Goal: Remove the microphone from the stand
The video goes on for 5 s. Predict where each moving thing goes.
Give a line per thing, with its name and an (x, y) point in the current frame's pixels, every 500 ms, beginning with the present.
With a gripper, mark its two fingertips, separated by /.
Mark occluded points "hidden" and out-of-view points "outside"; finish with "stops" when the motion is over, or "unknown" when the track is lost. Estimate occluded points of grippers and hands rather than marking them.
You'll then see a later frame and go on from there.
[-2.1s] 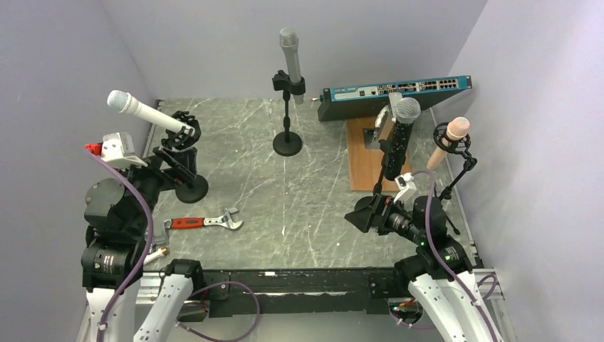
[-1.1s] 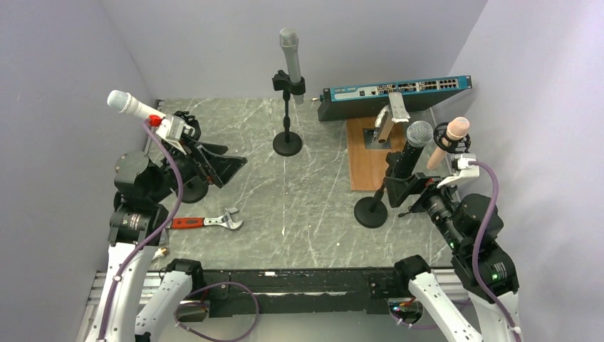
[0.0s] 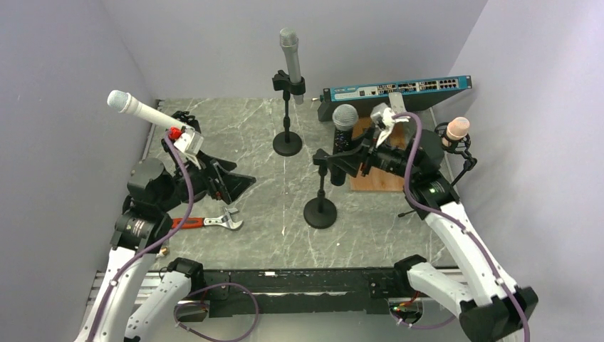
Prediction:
black microphone with silver mesh head: (342, 144) (300, 159) (299, 156) (306, 162) (307, 161) (306, 161) (308, 173) (312, 174) (329, 168) (342, 174) (336, 181)
black round-base stand with spring clip: (321, 196) (290, 217) (290, 218) (293, 220) (293, 220) (293, 219) (293, 219) (294, 218) (283, 209) (268, 202) (267, 204)
robot's left gripper: (236, 164)/(255, 178) (252, 169)/(263, 189) (270, 175)/(278, 199) (281, 174)/(288, 199) (285, 176)/(299, 198) (289, 181)/(298, 194) (291, 185)/(295, 191) (289, 182)/(294, 189) (268, 176)/(276, 182) (268, 169)/(277, 176) (260, 175)/(269, 181)
robot's right gripper: (328, 157)/(333, 148) (286, 181)/(284, 170) (290, 173)/(300, 151) (287, 179)/(303, 158) (288, 172)/(309, 154) (288, 172)/(306, 157) (291, 172)/(301, 162) (295, 164)/(304, 156) (327, 136)/(340, 131) (333, 156)/(345, 153) (324, 164)/(335, 161)

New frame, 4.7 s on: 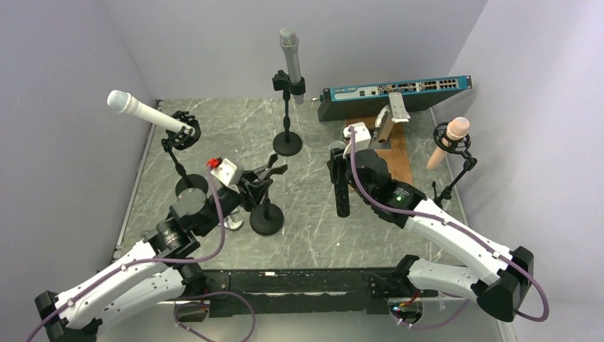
robot's left gripper: (264, 173)/(273, 179) (260, 182)/(268, 187) (259, 193)/(267, 197) (254, 190)/(277, 205) (246, 129)/(276, 149) (215, 140)/(248, 155) (213, 137)/(247, 151) (215, 138)/(248, 152) (217, 138)/(250, 153) stops
robot's right gripper: (330, 161)/(341, 158) (321, 166)/(333, 162) (318, 167)/(329, 164) (325, 170)/(335, 167) (333, 166)/(344, 165) (334, 164)/(344, 163) (334, 164)/(348, 164) (330, 156)/(352, 155) (316, 109)/(345, 107) (284, 75)/(316, 72) (281, 65)/(307, 63)

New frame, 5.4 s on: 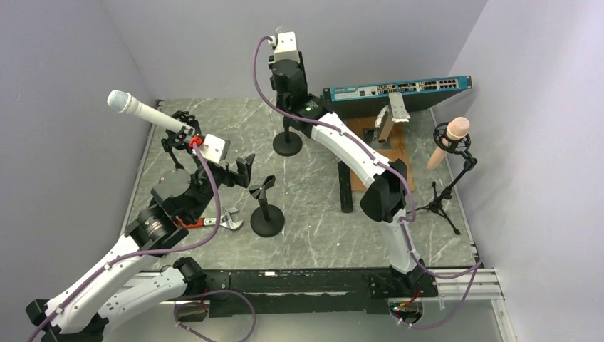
silver-grey microphone: (290, 64) (282, 76) (279, 85) (280, 87) (279, 88) (278, 88) (278, 69) (286, 59) (314, 96) (341, 132) (335, 154)
black round-base stand with ring holder: (287, 115) (281, 131) (277, 141) (277, 143) (275, 147) (275, 147) (276, 146) (277, 146) (280, 147) (284, 149) (284, 152)
robot's left gripper: (222, 139)/(254, 153) (236, 139)/(264, 157) (232, 124)/(258, 138) (247, 101)/(268, 119) (266, 109)/(279, 124) (266, 113)/(278, 126) (266, 116)/(271, 121) (266, 115)/(274, 122) (273, 117)/(283, 127) (278, 125)/(288, 134) (280, 131)/(289, 140)
robot's right gripper: (286, 69)/(297, 67) (278, 87)/(288, 82) (269, 95)/(278, 89) (273, 98)/(281, 92) (270, 100)/(278, 94) (269, 101)/(277, 95) (268, 102)/(276, 96) (276, 58)/(286, 53) (331, 93)/(342, 91) (338, 135)/(348, 134) (331, 156)/(340, 155)

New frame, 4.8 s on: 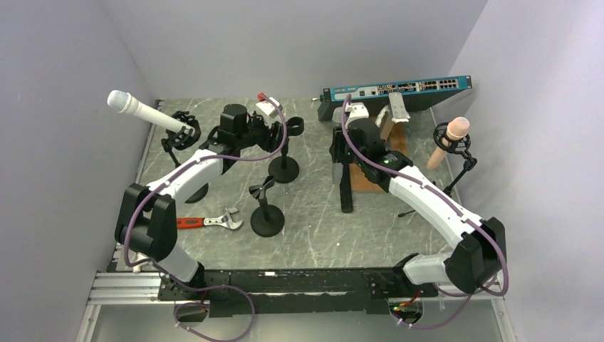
silver-grey microphone: (338, 145) (330, 170) (327, 177) stops
robot's left gripper: (280, 131)/(289, 140) (271, 135)/(288, 149) (261, 121)/(283, 140) (254, 118)/(279, 137) (254, 119)/(279, 140) (243, 116)/(271, 136) (223, 111)/(255, 124) (134, 123)/(173, 111) (135, 135)/(159, 114) (144, 129)/(159, 113) (145, 111)/(152, 104)
robot's right gripper: (332, 149)/(341, 148) (325, 171)/(334, 170) (321, 177)/(330, 176) (326, 182)/(335, 182) (320, 179)/(338, 180) (312, 156)/(337, 155) (298, 129)/(325, 125) (289, 147)/(312, 139) (296, 144)/(318, 133) (296, 148)/(318, 137) (296, 150)/(318, 139)

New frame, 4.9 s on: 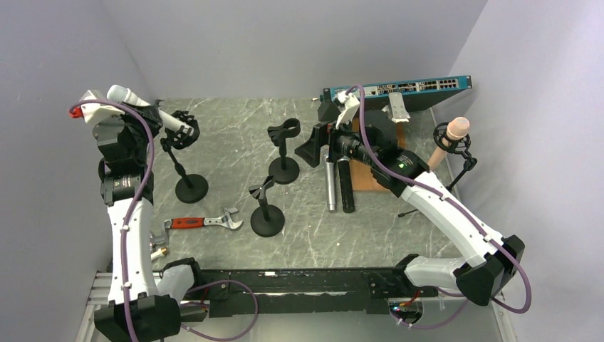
white microphone: (148, 110) (129, 91) (173, 98) (272, 141) (308, 158) (311, 158) (324, 167) (319, 176) (314, 180) stops
robot's left gripper: (145, 113)/(152, 107) (128, 96)/(138, 90) (156, 81)/(166, 80) (274, 135)/(281, 137) (308, 150)/(314, 152) (304, 151)/(317, 155) (245, 153)/(270, 159) (201, 165)/(232, 167) (191, 170)/(224, 171) (192, 167)/(226, 167) (155, 145)/(189, 135)
robot's right gripper: (296, 150)/(318, 139) (295, 153)/(317, 142) (295, 157)/(316, 146) (299, 184)/(311, 169) (305, 180)/(310, 175) (306, 178)/(309, 175) (319, 184)/(325, 182) (317, 194)/(323, 194) (311, 193)/(317, 193) (310, 193)/(319, 193) (306, 186)/(318, 186)

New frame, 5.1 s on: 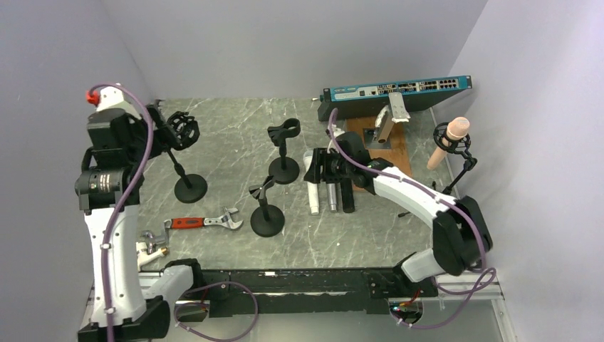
robot's left gripper: (142, 142)/(172, 130) (136, 137)/(151, 126) (149, 146)/(162, 137) (151, 145)/(163, 136) (158, 151)/(167, 145) (164, 162)/(174, 153) (151, 142)/(175, 129) (228, 114)/(253, 122) (235, 123)/(260, 139) stops
robot's right gripper: (305, 178)/(319, 178) (307, 178)/(323, 176) (308, 181)/(325, 179) (309, 181)/(325, 179) (309, 182)/(326, 180) (312, 182)/(329, 180) (323, 171)/(343, 168) (368, 135)/(399, 137) (435, 123)/(471, 139) (448, 124)/(480, 140) (443, 128)/(467, 139)

